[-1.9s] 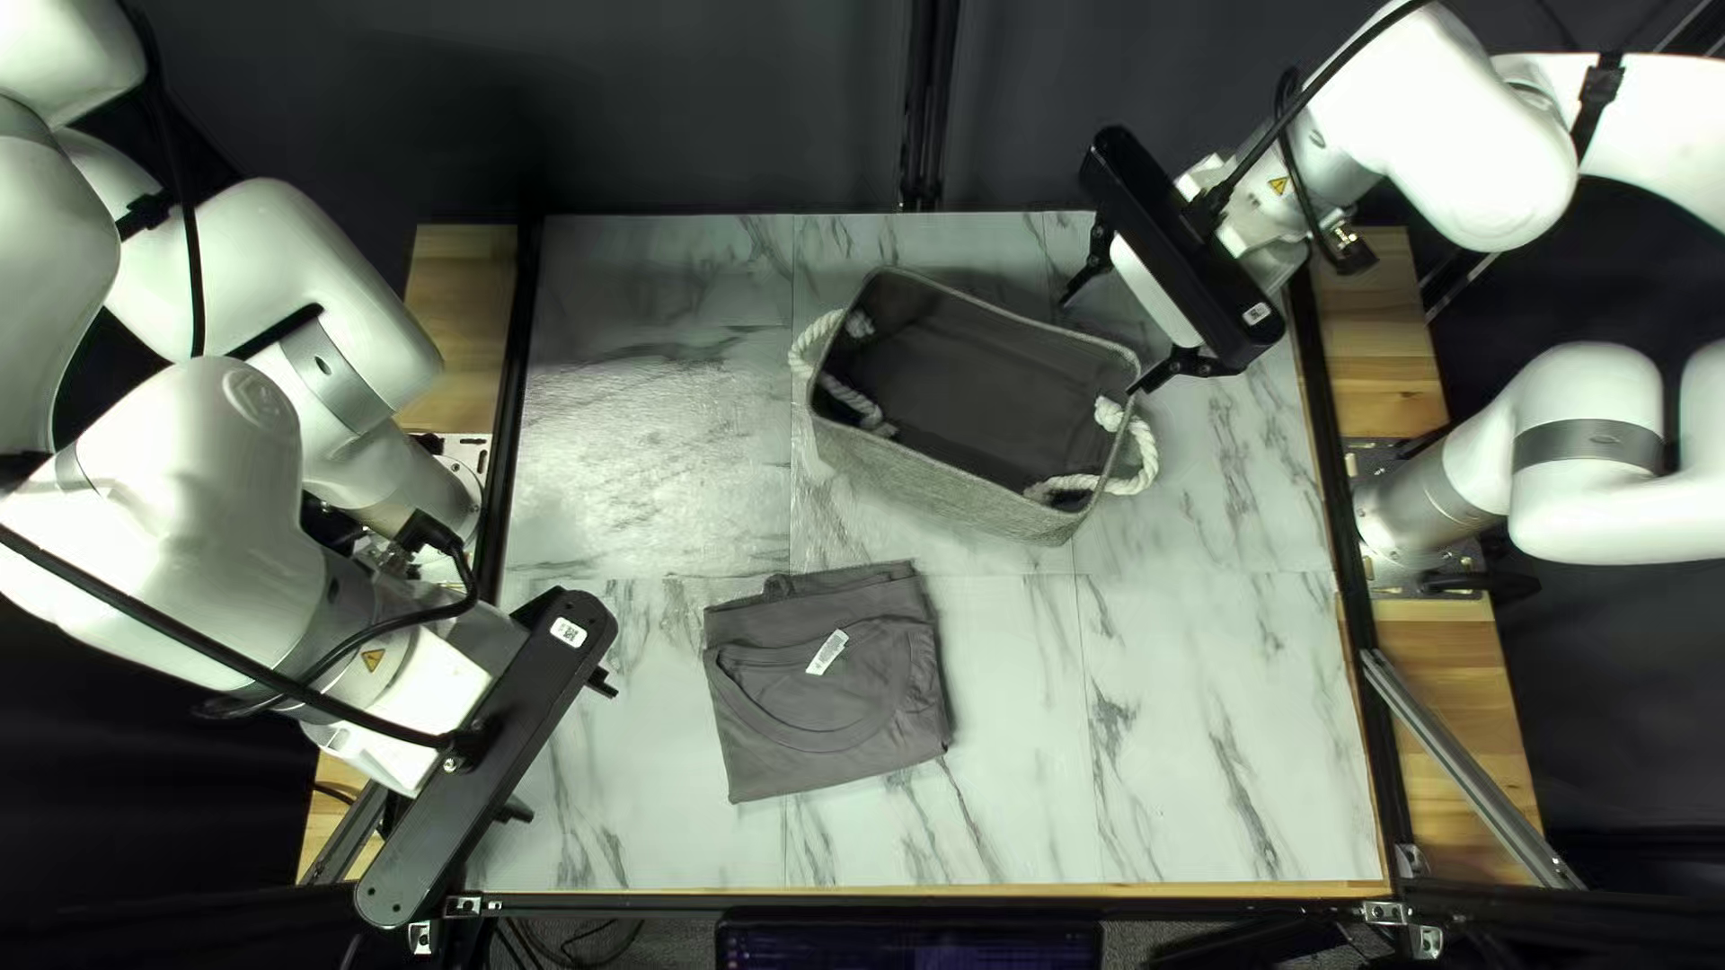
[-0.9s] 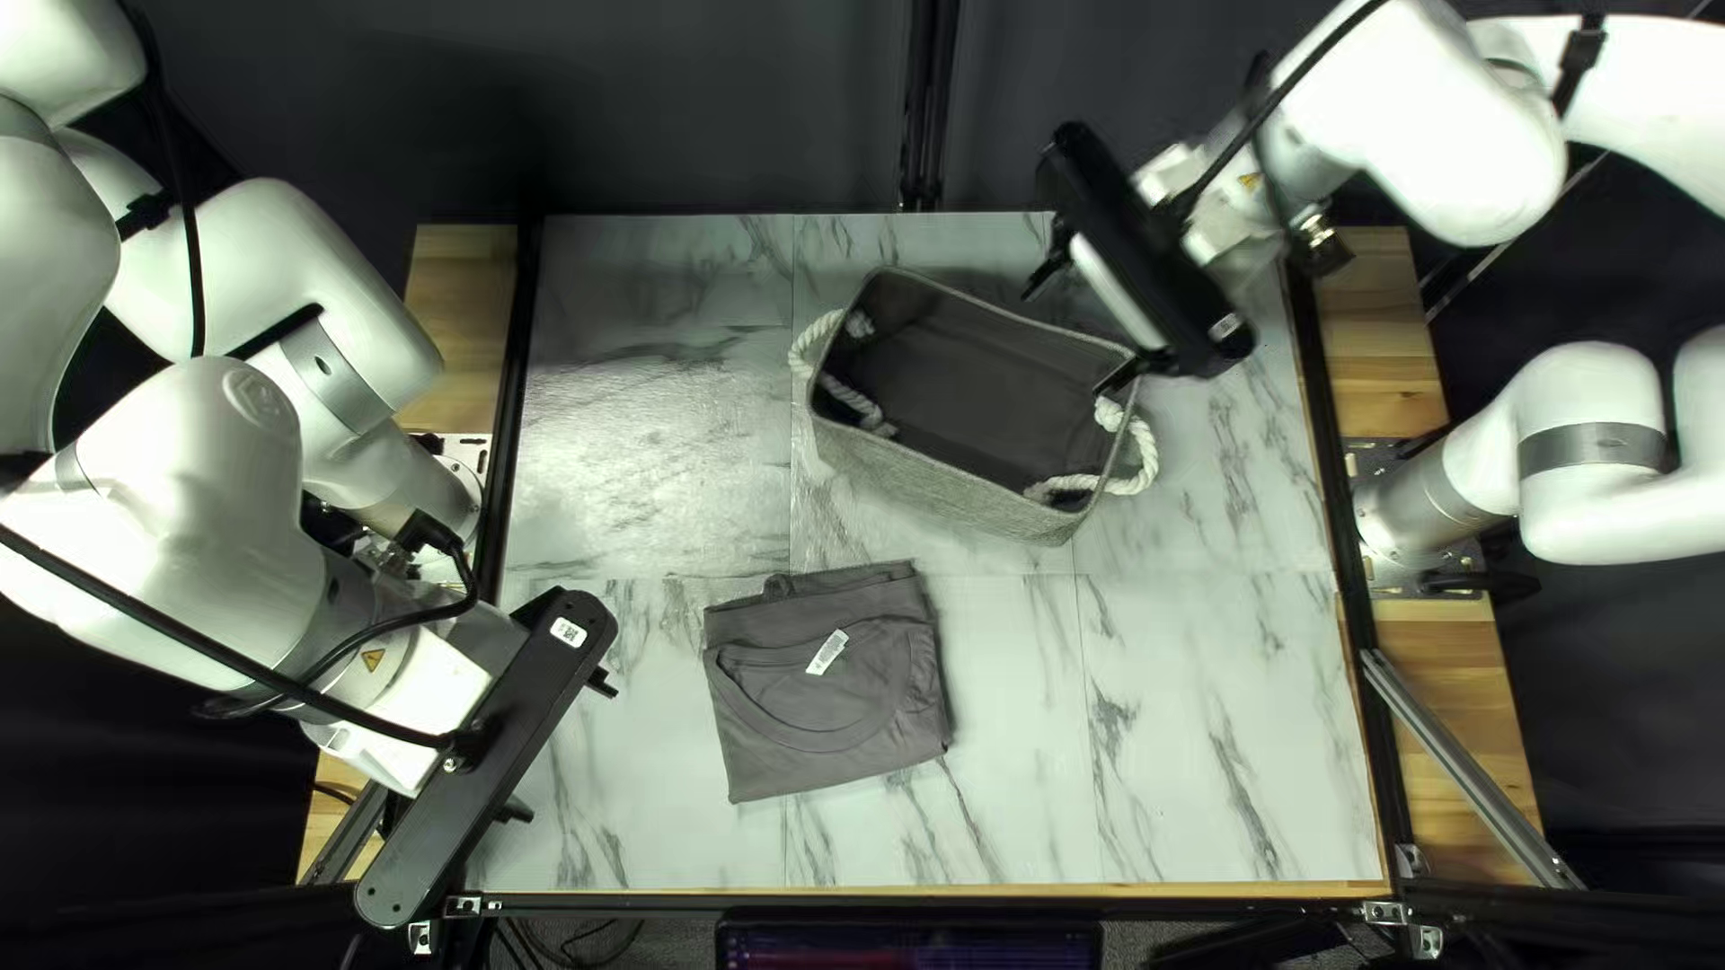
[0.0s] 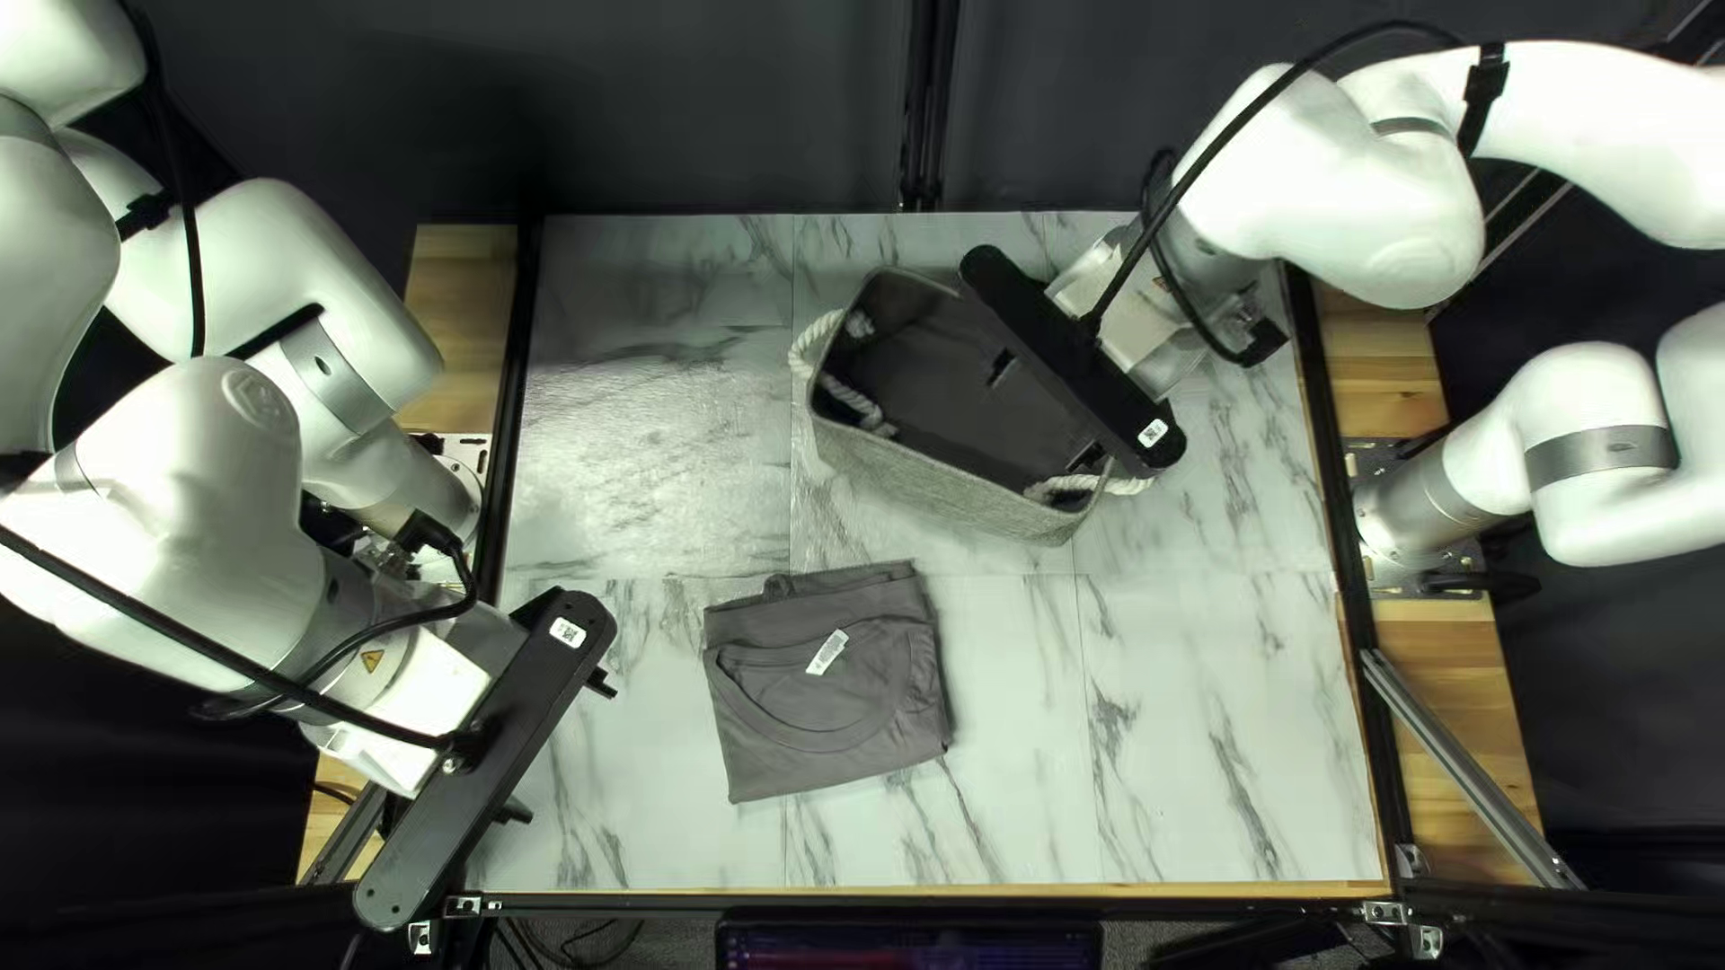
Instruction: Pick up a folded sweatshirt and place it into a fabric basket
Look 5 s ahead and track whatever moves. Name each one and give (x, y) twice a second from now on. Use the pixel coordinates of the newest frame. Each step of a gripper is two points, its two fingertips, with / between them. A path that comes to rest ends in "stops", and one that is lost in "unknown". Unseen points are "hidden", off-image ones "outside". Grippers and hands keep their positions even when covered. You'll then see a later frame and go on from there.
left gripper: (615, 695)/(528, 819) (682, 713)/(624, 845) (709, 636)/(647, 760) (707, 671)/(622, 778) (696, 685)/(599, 783) (681, 674)/(586, 776) (679, 666)/(589, 773) (682, 660)/(598, 771) (702, 645)/(641, 758) stops
right gripper: (989, 380)/(1067, 469) (997, 561)/(1083, 655) (962, 590)/(1040, 679) (950, 583)/(1024, 670) (930, 583)/(999, 669) (918, 586)/(984, 674) (928, 581)/(995, 670) (930, 577)/(997, 666) (898, 572)/(960, 661) (869, 548)/(931, 634) (857, 549)/(914, 635)

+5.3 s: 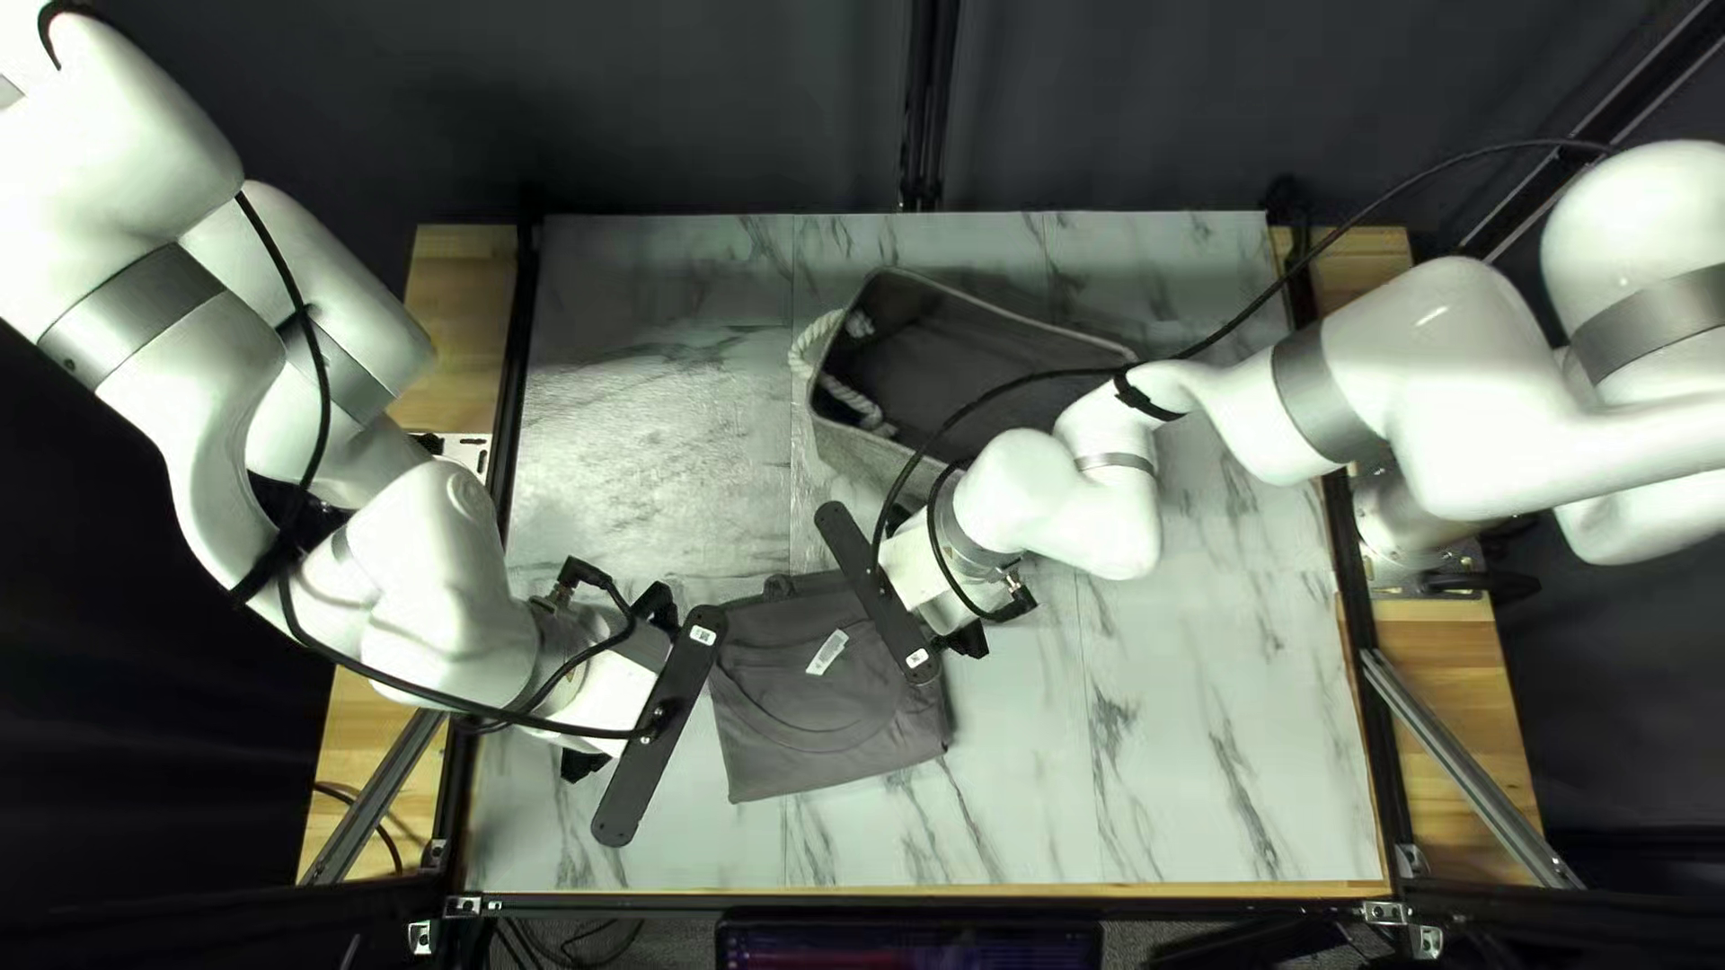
left gripper: (698, 652)/(636, 763) (714, 658)/(652, 768) (714, 660)/(655, 770) (720, 643)/(666, 754) (728, 623)/(680, 734) (737, 602)/(695, 712) (753, 579)/(712, 687) (759, 570)/(720, 677) (761, 568)/(727, 673) (771, 558)/(747, 663) (777, 561)/(753, 659)
right gripper: (849, 550)/(903, 636) (849, 546)/(899, 633) (849, 577)/(872, 622) (859, 601)/(874, 630) (870, 623)/(881, 643) (879, 639)/(887, 653) stops

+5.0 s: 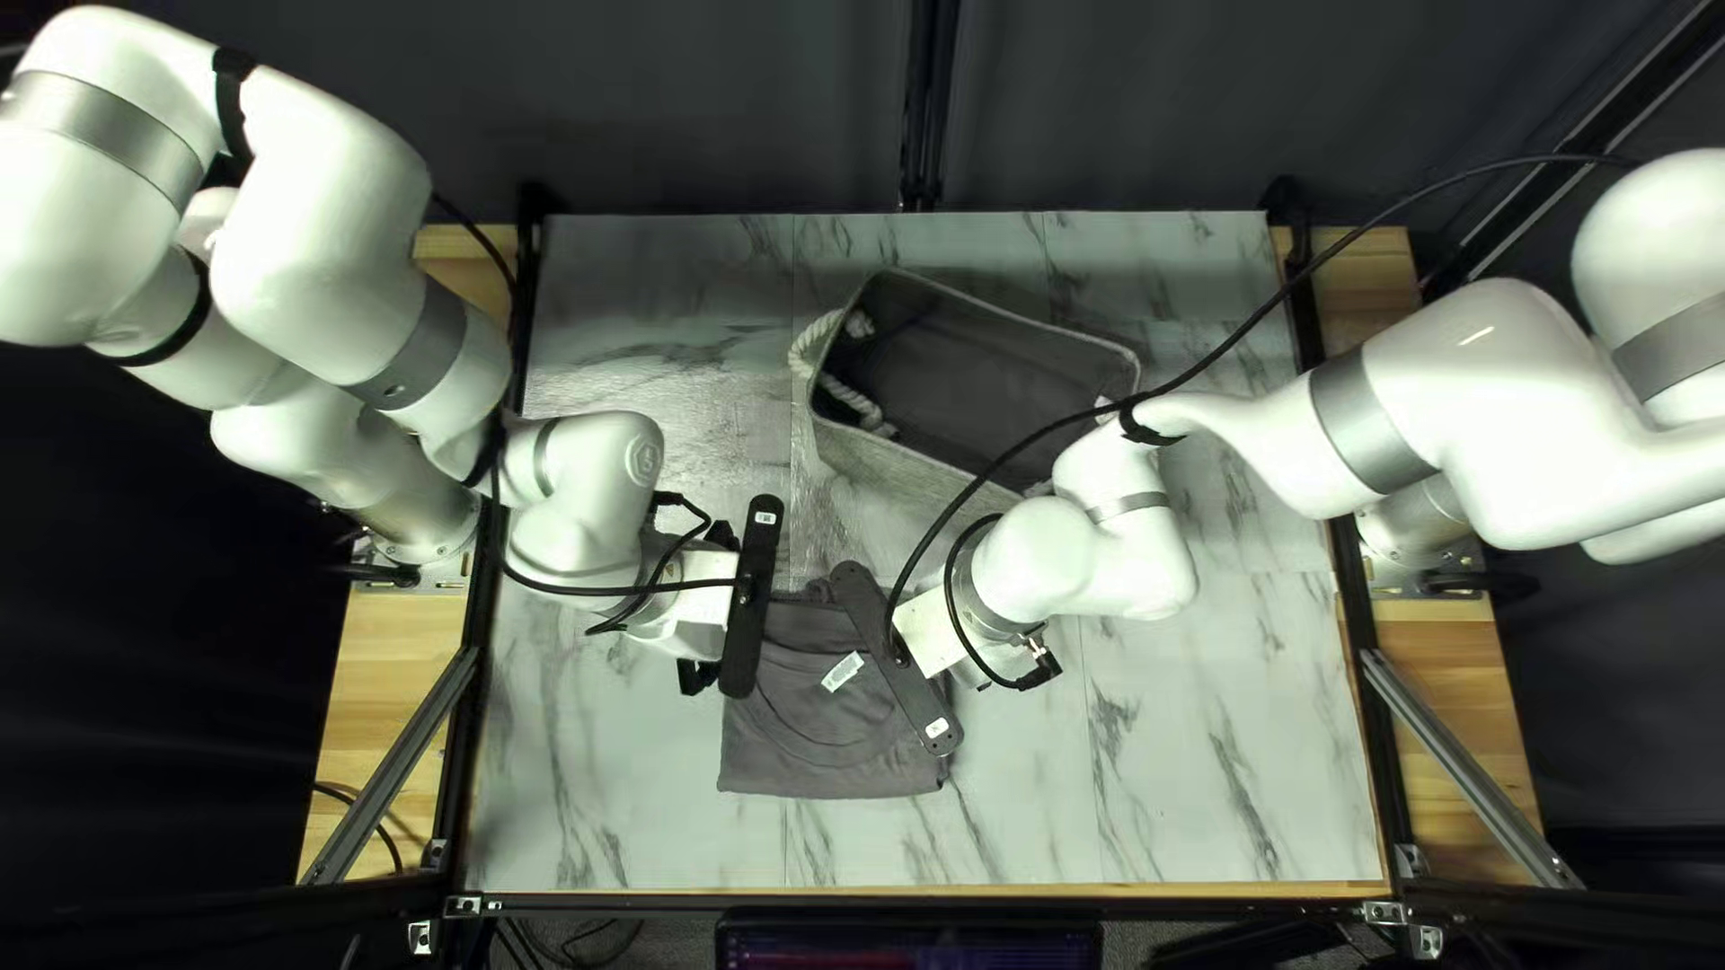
folded gray sweatshirt: (836, 695) (836, 694) (842, 687) (872, 647) (919, 574) (955, 426) (981, 339) (983, 336) (978, 361) (963, 402) (968, 407)
left gripper: (776, 560)/(752, 660) (777, 583)/(762, 641) (778, 607)/(773, 624) (805, 578)/(800, 595) (852, 509)/(846, 525) (898, 338)/(893, 354) (930, 256)/(924, 272) (920, 261)/(915, 277) (911, 289)/(906, 305) (896, 331)/(887, 353) (886, 314)/(860, 368)
right gripper: (881, 652)/(889, 666) (881, 652)/(889, 666) (888, 651)/(896, 664) (935, 629)/(943, 642) (1019, 582)/(1027, 595) (1066, 427)/(1071, 440) (1078, 326)/(1083, 339) (1075, 324)/(1080, 337) (1069, 348)/(1074, 361) (1050, 399)/(1057, 418) (1055, 384)/(1072, 431)

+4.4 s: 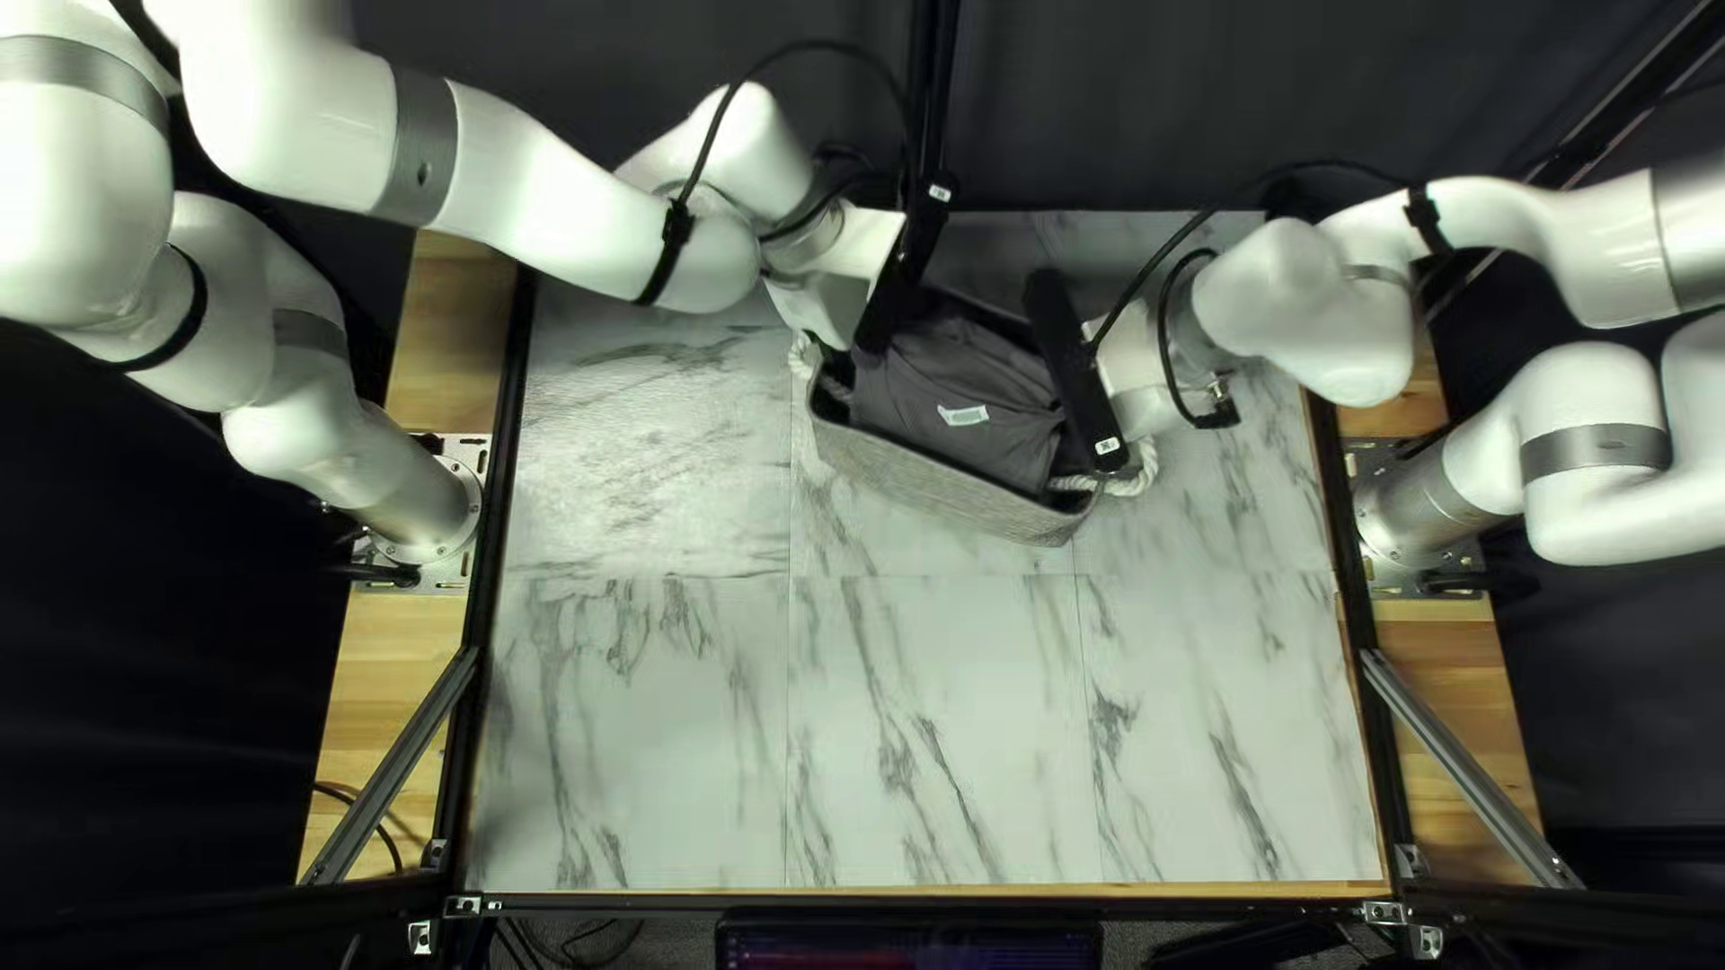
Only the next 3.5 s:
left gripper: (898, 334)/(892, 350) (888, 317)/(866, 365) (878, 300)/(839, 380) (868, 284)/(812, 395) (770, 420)/(711, 540) (717, 574)/(663, 698) (695, 609)/(644, 733) (693, 598)/(642, 719)
right gripper: (1048, 401)/(1054, 415) (1054, 387)/(1069, 428) (1059, 373)/(1084, 442) (1064, 359)/(1099, 455) (1073, 394)/(1099, 508) (1106, 476)/(1127, 591) (1132, 512)/(1154, 626) (1146, 552)/(1167, 660)

